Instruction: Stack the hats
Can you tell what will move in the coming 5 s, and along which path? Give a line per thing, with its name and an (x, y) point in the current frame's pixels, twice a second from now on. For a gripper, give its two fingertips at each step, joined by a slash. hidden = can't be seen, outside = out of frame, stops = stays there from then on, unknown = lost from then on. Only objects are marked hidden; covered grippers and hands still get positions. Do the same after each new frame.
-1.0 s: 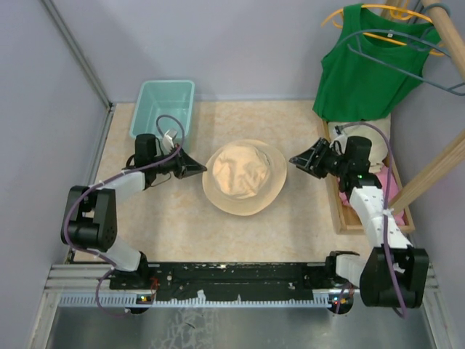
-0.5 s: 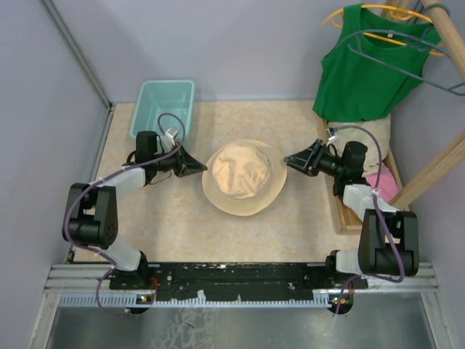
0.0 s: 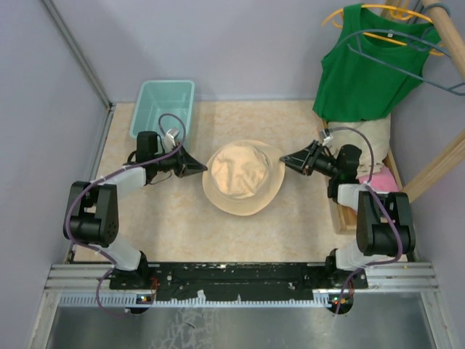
peach bucket hat: (243, 177) (240, 178) (240, 181) (239, 181) (239, 181) (237, 179) (226, 167) (219, 151) stops
robot's left gripper: (206, 168)/(206, 168) (206, 168)/(206, 168) (205, 170)/(205, 170) (198, 165)/(200, 163) (176, 150)/(183, 144) (170, 130)/(178, 124) (165, 127)/(173, 120) (157, 140)/(168, 132) (147, 158)/(165, 150) (146, 177)/(166, 172) (144, 175)/(166, 175)
robot's right gripper: (280, 158)/(281, 160) (276, 169)/(276, 170) (278, 180)/(278, 180) (279, 178)/(284, 182) (284, 201)/(284, 201) (258, 221)/(258, 221) (237, 202)/(238, 202) (236, 186)/(236, 186) (252, 184)/(271, 185) (267, 182)/(289, 182) (277, 182)/(300, 183)

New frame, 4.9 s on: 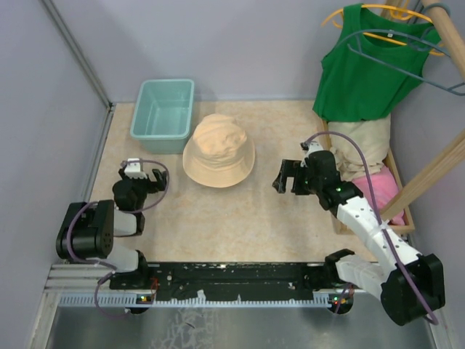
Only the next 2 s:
robot's right gripper: (275, 183)/(298, 184) (302, 182)/(327, 180) (308, 173)/(332, 172) (310, 169)/(335, 169) (310, 168)/(335, 168)

